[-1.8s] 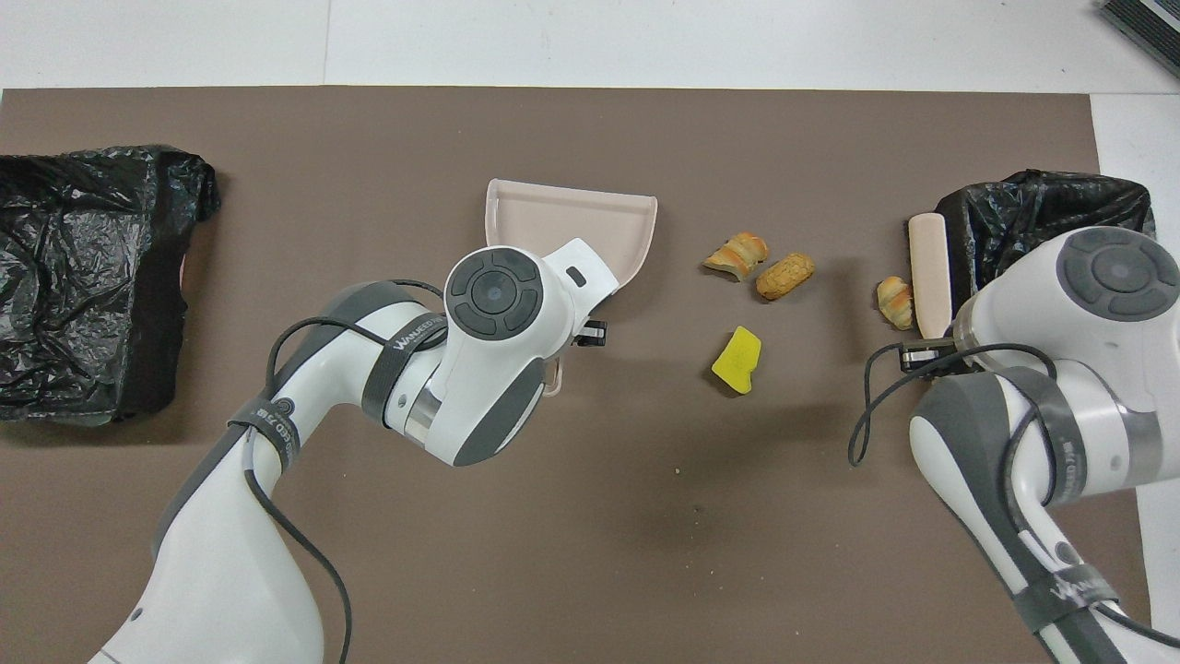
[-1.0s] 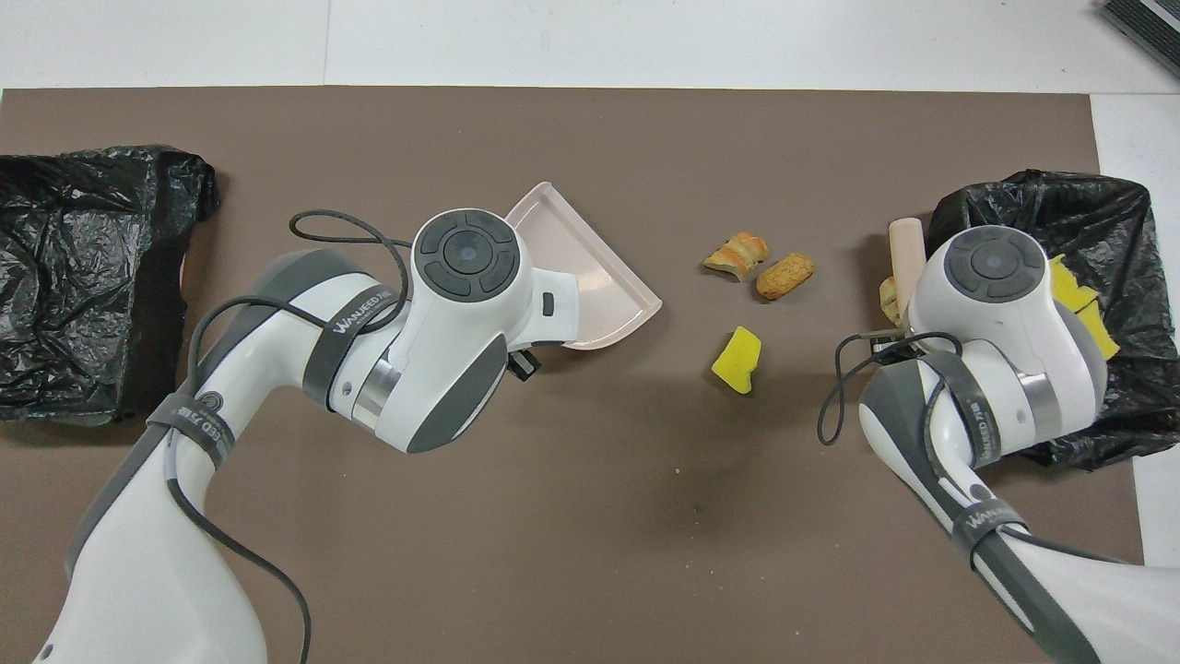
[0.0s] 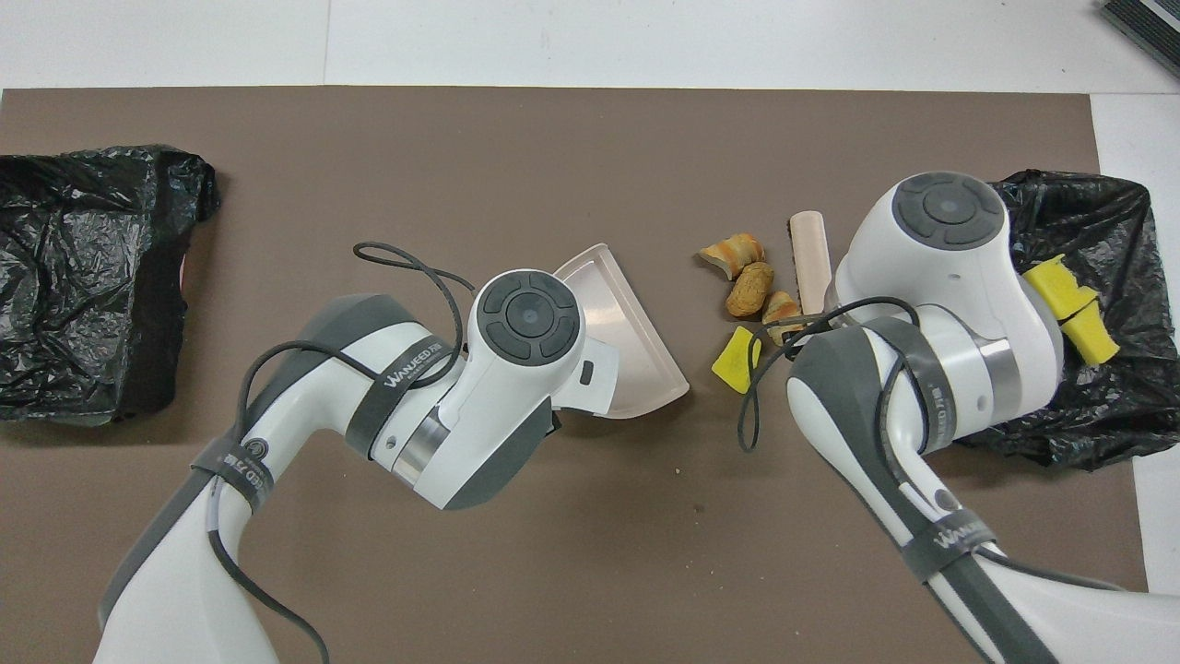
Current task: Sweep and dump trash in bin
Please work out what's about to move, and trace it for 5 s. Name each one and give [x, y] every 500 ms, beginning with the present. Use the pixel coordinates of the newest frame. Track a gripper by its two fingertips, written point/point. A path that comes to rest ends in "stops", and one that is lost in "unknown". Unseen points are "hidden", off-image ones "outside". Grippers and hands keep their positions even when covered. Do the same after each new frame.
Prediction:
beige dustpan: [592, 349] [595, 356] [594, 366] [591, 375] [590, 378] [588, 378] [576, 375] [566, 370] stops
beige hand brush: [819, 321] [865, 339] [790, 358] [715, 384] [683, 414] [765, 363] [779, 315] [760, 302] [718, 374] [668, 426] [682, 400]
striped croissant piece: [732, 253] [732, 253] [699, 250] [673, 247] [673, 247] [673, 247] [673, 247] [671, 249] [646, 291] [634, 312] [636, 315]
brown nugget: [749, 290] [749, 290] [698, 309] [645, 334] [595, 367] [590, 368] [577, 364] [564, 359] [562, 358] [558, 354] [555, 350]
striped bread roll piece: [784, 315] [785, 319] [732, 337] [676, 362] [625, 406] [624, 413] [613, 407] [603, 402] [601, 402] hidden hidden
yellow sponge piece: [737, 360] [737, 360] [712, 378] [680, 401] [647, 423] [680, 394] [674, 394] [664, 388] [655, 396] [619, 410] [614, 408]
robot's left gripper: [520, 400]/[508, 379] [522, 405]/[510, 385] [520, 415]/[508, 394] [518, 427]/[506, 406] [517, 428]/[505, 407] [515, 429]/[503, 408] [503, 427]/[490, 407] [491, 422]/[478, 402] stops
robot's right gripper: [836, 362]/[816, 364] [888, 373]/[870, 379] [841, 367]/[824, 375] [743, 411]/[727, 420] [707, 459]/[691, 469] [796, 405]/[779, 413] [823, 333]/[807, 343] [790, 314]/[775, 325] [739, 389]/[726, 401] [688, 467]/[673, 478] [710, 448]/[694, 459]

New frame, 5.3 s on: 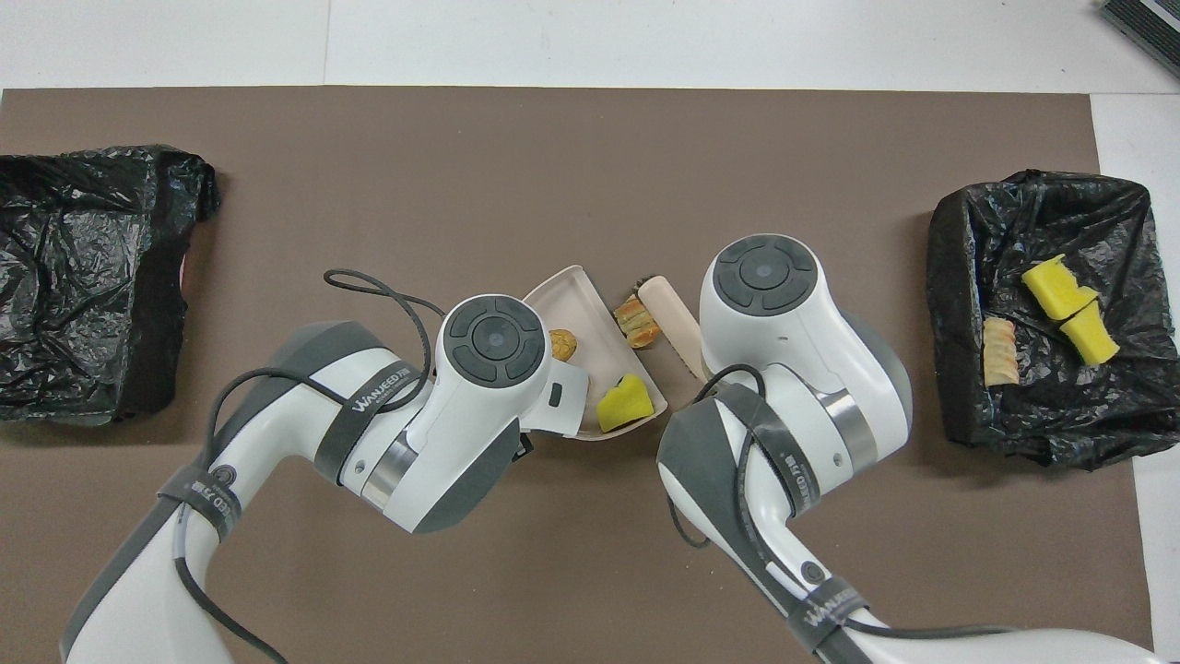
beige dustpan: [564, 369] [568, 369] [567, 372] [565, 377] [562, 379] [518, 370] [411, 347] [250, 338] [108, 313] [17, 286] hidden
beige hand brush: [710, 369] [730, 335] [680, 363] [659, 404] [714, 388] [769, 376] hidden hidden hidden [568, 539] [568, 539]
striped croissant piece: [638, 317] [641, 314] [629, 332] [602, 372] [605, 368] [565, 363] [473, 347] [322, 340] [193, 313] [57, 285] hidden
brown nugget: [555, 349] [559, 347] [556, 351] [556, 361] [553, 363] [512, 351] [408, 330] [248, 318] [112, 293] hidden hidden
striped bread roll piece: hidden [577, 389] [576, 392] [575, 398] [572, 402] [522, 397] [416, 377] [256, 371] [122, 348] hidden hidden
yellow sponge piece: [625, 402] [632, 402] [623, 408] [605, 421] [607, 424] [557, 420] [448, 409] [289, 406] [162, 384] [40, 357] hidden
robot's left gripper: [492, 423]/[480, 403] [500, 423]/[488, 403] [499, 428]/[486, 408] [498, 434]/[485, 414] [491, 428]/[481, 407] [442, 404]/[435, 382] [315, 364]/[313, 340] [120, 358]/[120, 329] outside outside outside
robot's right gripper: [744, 407]/[727, 418] [762, 357]/[747, 368] [700, 389]/[686, 400] [680, 444]/[665, 454] [753, 418]/[736, 427] [792, 424]/[773, 430] [698, 487]/[677, 491] [600, 546]/[580, 549] [586, 574]/[562, 576] [628, 490]/[556, 500] [729, 362]/[652, 382]

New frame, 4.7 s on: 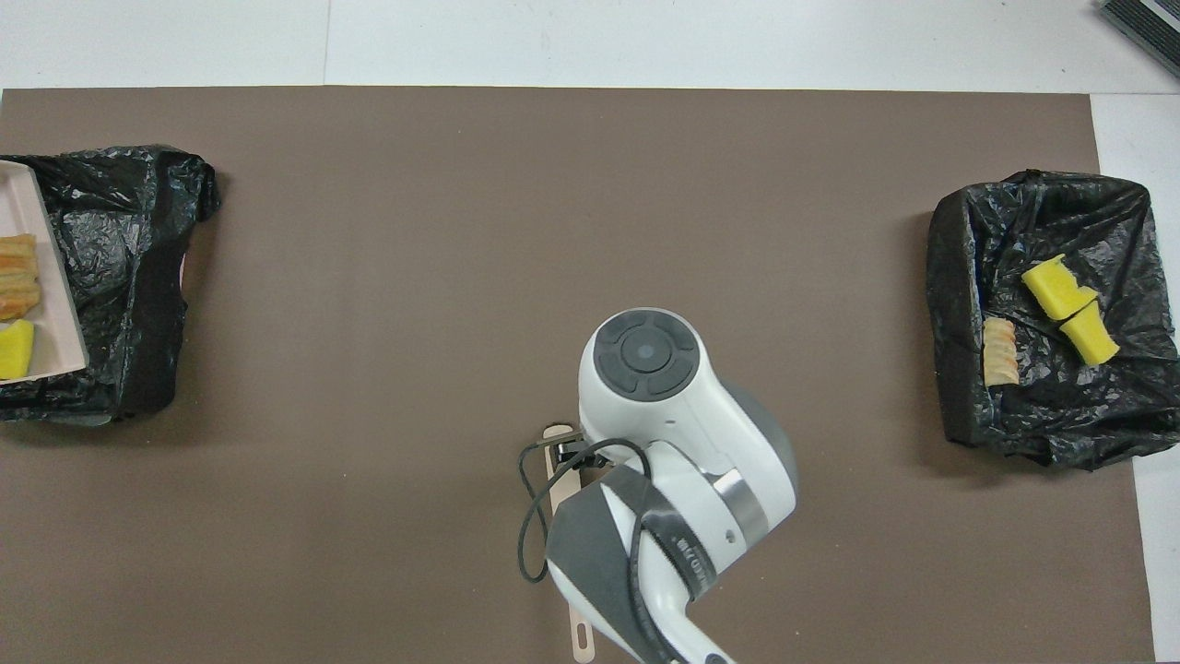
beige dustpan: [0, 280] hidden hidden hidden hidden hidden hidden [0, 199] [0, 207] hidden hidden
striped croissant piece: [9, 277] hidden [112, 321] stops
brown nugget: hidden hidden [55, 266] [102, 212] [114, 197] stops
striped bread roll piece: hidden hidden [7, 326] [58, 316] [72, 314] stops
robot's right gripper: [652, 448]/[580, 464] [786, 315]/[706, 331] [996, 240]/[906, 255] [1135, 287]/[1037, 284] [1130, 304]/[1033, 298] [1118, 303]/[1021, 299] stops

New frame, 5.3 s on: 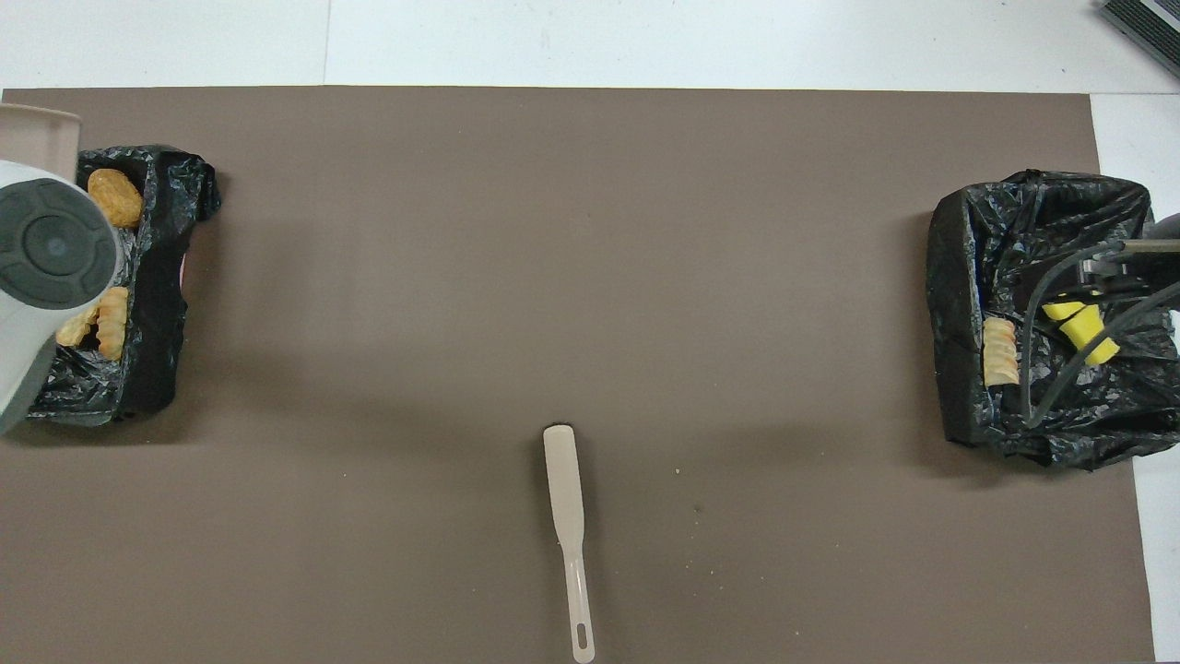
beige dustpan: [0, 203] [144, 284] [323, 312] [399, 278] [449, 249] [522, 245] [532, 250] [541, 265] [560, 273] stops
robot's left gripper: outside [13, 300]/[7, 264] [234, 395]/[211, 371] [362, 371]/[332, 361] [439, 345]/[411, 340] [536, 312]/[511, 313] [544, 319]/[520, 320] [557, 336]/[534, 337] [576, 338]/[527, 338] [539, 304]/[465, 311] [405, 287]/[318, 292]

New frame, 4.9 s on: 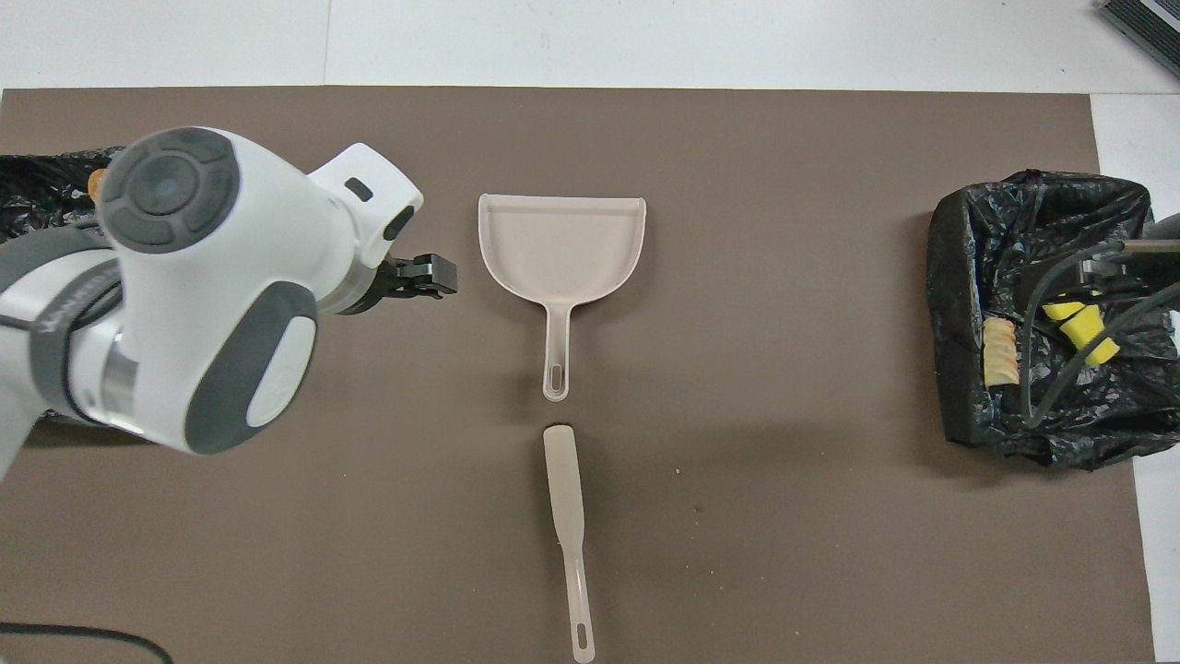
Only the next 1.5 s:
robot's left gripper: [431, 286]/[347, 293] [286, 275]/[186, 275] [130, 287]/[13, 278] [111, 295]/outside

